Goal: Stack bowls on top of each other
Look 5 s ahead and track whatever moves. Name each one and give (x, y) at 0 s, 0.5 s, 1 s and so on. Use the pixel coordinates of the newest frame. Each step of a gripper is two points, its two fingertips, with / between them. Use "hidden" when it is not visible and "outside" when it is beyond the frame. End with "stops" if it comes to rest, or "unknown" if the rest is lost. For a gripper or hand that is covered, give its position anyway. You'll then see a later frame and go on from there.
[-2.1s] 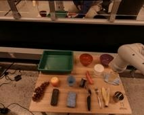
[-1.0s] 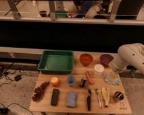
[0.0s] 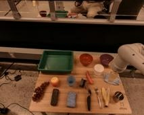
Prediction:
robot's right gripper: (110, 80)/(109, 65) (110, 80)/(109, 65) (110, 80)/(109, 65) (110, 80)/(109, 65) (109, 79)/(108, 64) (104, 76)/(103, 62) (100, 74)/(98, 60) (94, 71)/(93, 58) (91, 68)/(90, 55) (88, 67)/(88, 55) (86, 67)/(86, 55)

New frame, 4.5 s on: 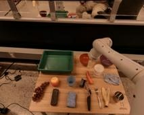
red bowl: (86, 60) (86, 60) (86, 60) (86, 60) (86, 59) (87, 58) (88, 56) (90, 54) (93, 51) (97, 49) (100, 49)
robot's right gripper: (88, 67)/(88, 55) (86, 67)/(86, 55) (85, 68)/(85, 56) (84, 68)/(84, 57) (85, 66)/(85, 60) (86, 63)/(86, 63) (87, 60)/(87, 60) (90, 57)/(90, 56) (92, 54)/(93, 53) (96, 52)/(96, 51) (101, 52)/(101, 51)

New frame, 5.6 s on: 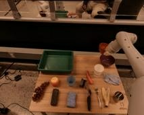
red bowl: (105, 49) (106, 51) (108, 54) (108, 53) (109, 54) (109, 55) (108, 55) (108, 55) (108, 56) (106, 60) (106, 60)
robot's right gripper: (105, 53)/(105, 53) (108, 56)/(109, 55) (107, 58)/(107, 58) (108, 58)/(108, 57) (109, 58)/(109, 57) (108, 59)/(108, 58) (107, 59)/(108, 58) (107, 60)/(107, 58) (107, 64)/(108, 55) (107, 65)/(109, 54) (107, 65)/(109, 54)

